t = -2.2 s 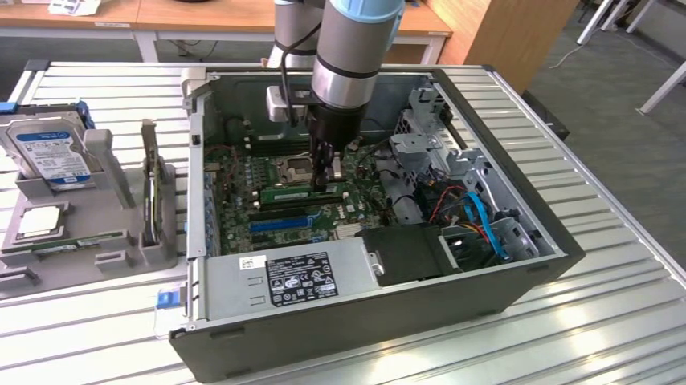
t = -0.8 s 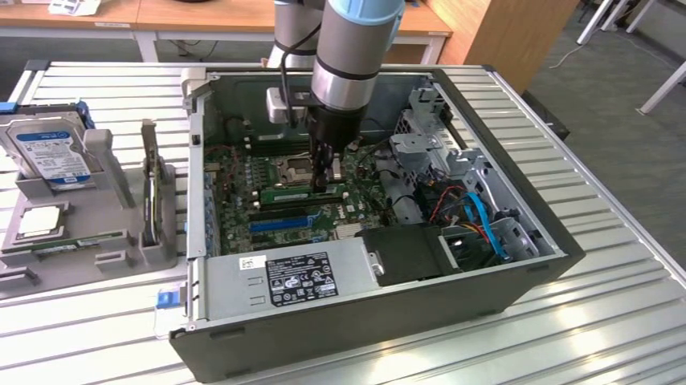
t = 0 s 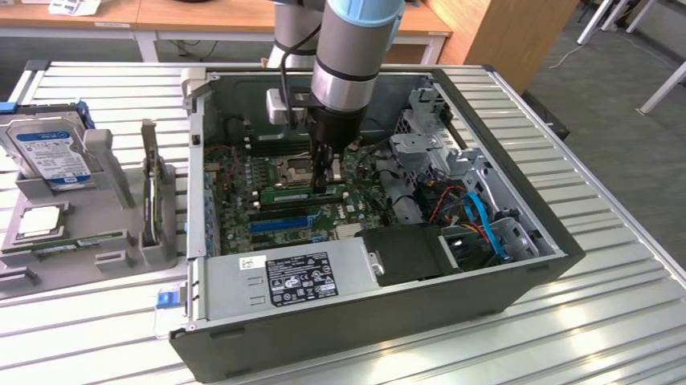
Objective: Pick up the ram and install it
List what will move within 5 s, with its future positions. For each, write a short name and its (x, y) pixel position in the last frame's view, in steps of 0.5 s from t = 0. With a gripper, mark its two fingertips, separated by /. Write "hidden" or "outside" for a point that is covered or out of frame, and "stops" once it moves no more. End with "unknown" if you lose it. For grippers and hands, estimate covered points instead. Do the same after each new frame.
gripper: (316, 192)/(316, 193) (316, 192)/(316, 193) (316, 193)/(316, 193) (316, 193)/(316, 193) (316, 191)/(317, 195) (315, 188)/(317, 198) (315, 188)/(317, 198) (315, 184)/(318, 194) (316, 180)/(319, 190) (317, 176)/(319, 186) (317, 171)/(320, 181)

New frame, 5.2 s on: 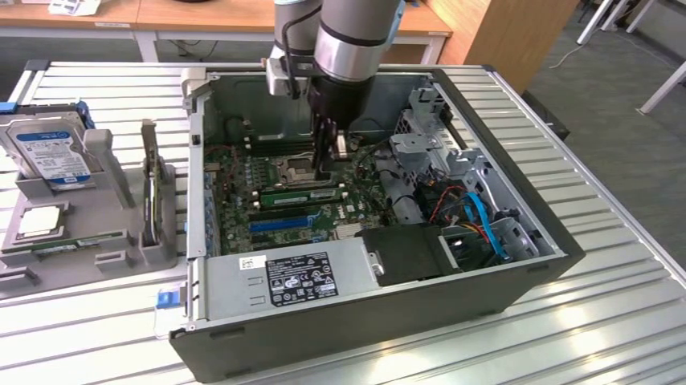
gripper: (317, 169)/(320, 180) (318, 165)/(321, 175) (319, 160)/(322, 171) (319, 156)/(323, 166) (320, 151)/(323, 161) (321, 147)/(324, 157) stops

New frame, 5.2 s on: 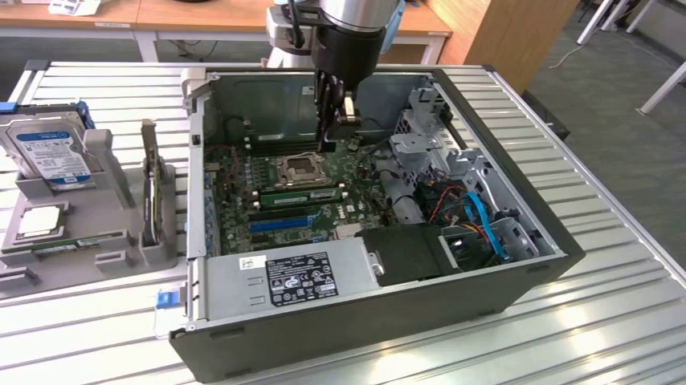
gripper: (322, 141)/(325, 152) (323, 145)/(324, 148) (323, 146)/(323, 147) (323, 146)/(323, 147) (323, 146)/(323, 147) (324, 146)/(324, 147) (324, 146)/(324, 147) (325, 146)/(325, 147) (328, 147)/(328, 147) (332, 147)/(332, 147) (335, 147)/(335, 147)

